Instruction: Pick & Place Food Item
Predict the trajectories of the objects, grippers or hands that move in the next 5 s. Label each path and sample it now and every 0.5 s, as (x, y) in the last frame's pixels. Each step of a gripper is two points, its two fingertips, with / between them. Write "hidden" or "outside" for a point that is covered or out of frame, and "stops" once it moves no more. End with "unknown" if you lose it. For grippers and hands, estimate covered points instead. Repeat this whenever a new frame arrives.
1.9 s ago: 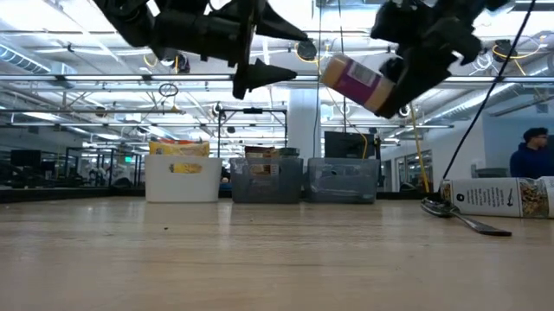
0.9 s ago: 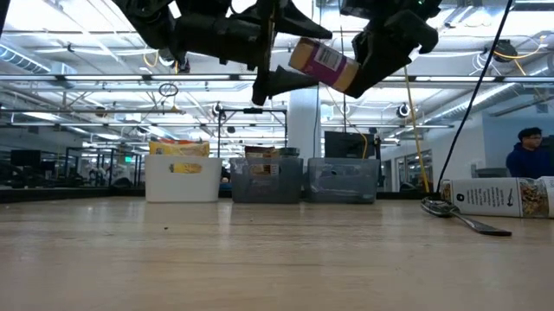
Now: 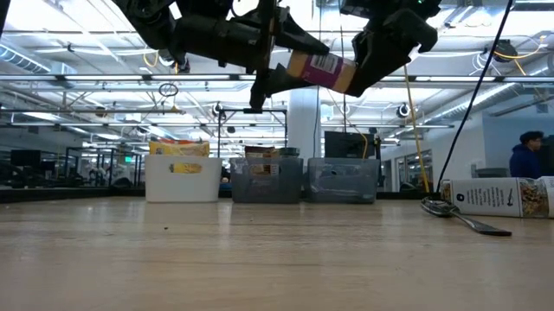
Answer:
spice jar with purple label: (327, 73) (326, 71) (324, 67) (323, 58) (327, 51) (332, 43) (324, 51) (322, 47) (325, 41) (327, 37) (326, 35)
robot's left gripper: (320, 78)/(327, 48) (320, 77)/(327, 49) (315, 73)/(320, 49) (316, 62)/(317, 43) (321, 46)/(322, 39) (325, 40)/(326, 37) (317, 43)/(319, 47) (315, 41)/(317, 47) (320, 30)/(322, 36) stops
robot's right gripper: (352, 93)/(346, 92) (355, 92)/(346, 90) (375, 50)/(367, 55) (382, 57)/(376, 66) (418, 16)/(401, 48) (388, 12)/(375, 46) (366, 30)/(356, 65) (356, 36)/(346, 71) (344, 34)/(334, 68) (342, 20)/(329, 56) (343, 19)/(332, 48)

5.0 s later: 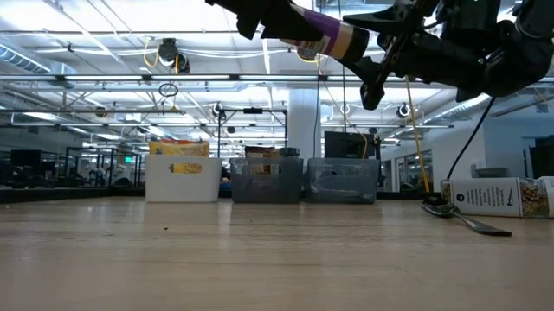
robot's right gripper: (343, 19)/(332, 48) (343, 19)/(332, 47) (343, 22)/(332, 49) (343, 22)/(333, 47) (344, 20)/(333, 47) (350, 9)/(331, 53) (349, 11)/(331, 50) (346, 16)/(333, 43) (348, 11)/(332, 45) (348, 10)/(332, 44) (347, 6)/(333, 40)

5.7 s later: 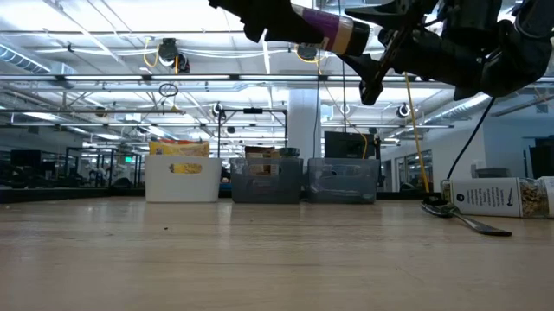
spice jar with purple label: (328, 32) (327, 33) (327, 34) (327, 34) (327, 35) (326, 41) (325, 49) (323, 51) (319, 50) (316, 50) (312, 48)
robot's left gripper: (316, 33)/(320, 40) (315, 33)/(319, 41) (315, 33)/(319, 41) (312, 33)/(320, 42) (312, 31)/(321, 41) (315, 23)/(326, 29) (314, 33)/(324, 37) (313, 51)/(323, 49) (312, 63)/(319, 58) stops
robot's right gripper: (346, 11)/(332, 44) (345, 15)/(333, 44) (345, 17)/(333, 45) (345, 19)/(333, 46) (344, 20)/(333, 46) (342, 25)/(332, 49) (340, 31)/(332, 53) (340, 30)/(332, 52) (330, 29)/(321, 51) (331, 28)/(322, 51) (340, 18)/(324, 49)

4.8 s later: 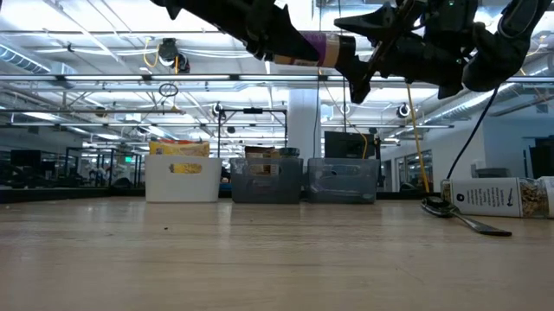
spice jar with purple label: (313, 49) (310, 45) (310, 44) (310, 44) (309, 45) (309, 43) (310, 42) (310, 40) (307, 51) (293, 52) (277, 82)
robot's left gripper: (313, 62)/(318, 57) (311, 55)/(315, 55) (310, 53)/(314, 56) (310, 52)/(314, 55) (309, 53)/(314, 56) (310, 52)/(314, 56) (310, 52)/(314, 56) (310, 48)/(317, 51) (287, 18)/(290, 9) (239, 32)/(223, 1) (227, 44)/(207, 11)
robot's right gripper: (334, 23)/(321, 53) (338, 33)/(326, 63) (334, 25)/(324, 58) (334, 24)/(323, 58) (324, 27)/(316, 60) (323, 26)/(316, 56) (323, 27)/(316, 54) (324, 25)/(316, 51) (319, 35)/(313, 59) (298, 37)/(301, 52) (283, 72)/(288, 81)

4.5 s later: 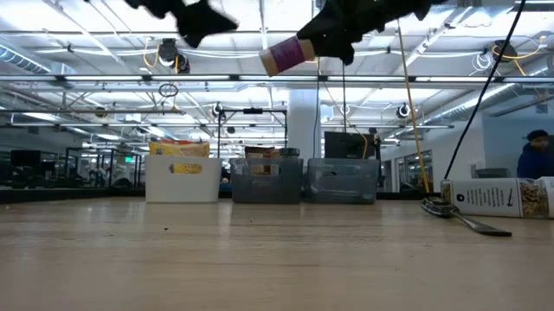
spice jar with purple label: (293, 52) (277, 82) (267, 103) (273, 100) (267, 118) (277, 137) (287, 154) (290, 172) (289, 172) stops
robot's left gripper: (239, 32)/(223, 1) (227, 44)/(207, 11) (229, 59)/(212, 32) (235, 69)/(224, 45) (235, 66)/(224, 40) (233, 74)/(221, 49) stops
robot's right gripper: (298, 37)/(301, 52) (283, 72)/(288, 81) (271, 92)/(275, 96) (274, 86)/(278, 90) (270, 105)/(274, 109) (277, 123)/(280, 128) (291, 134)/(291, 138) (294, 155)/(293, 157) (293, 155)/(291, 157) (288, 154)/(286, 156) (288, 134)/(284, 133)

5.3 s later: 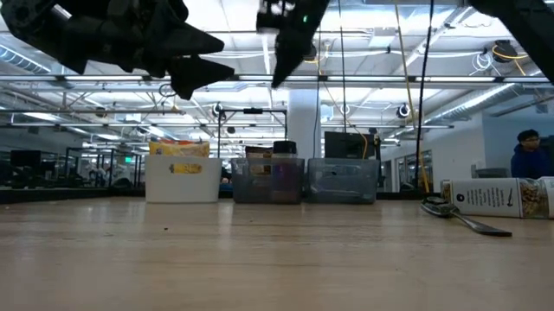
robot's left gripper: (234, 71)/(223, 47) (237, 61)/(227, 35) (239, 68)/(233, 44) (239, 66)/(231, 41) (239, 65)/(232, 40) (240, 63)/(232, 39) (240, 63)/(232, 39) (240, 63)/(232, 39) (240, 63)/(232, 39) (239, 68)/(232, 43) (239, 69)/(231, 45)
robot's right gripper: (277, 89)/(277, 89) outside (307, 14)/(314, 16) (296, 46)/(303, 50) (339, 33)/(346, 37) (329, 65)/(335, 66) (319, 95)/(323, 97) (301, 117)/(305, 120) (296, 133)/(300, 136) (293, 95)/(297, 99) (341, 61)/(342, 72)

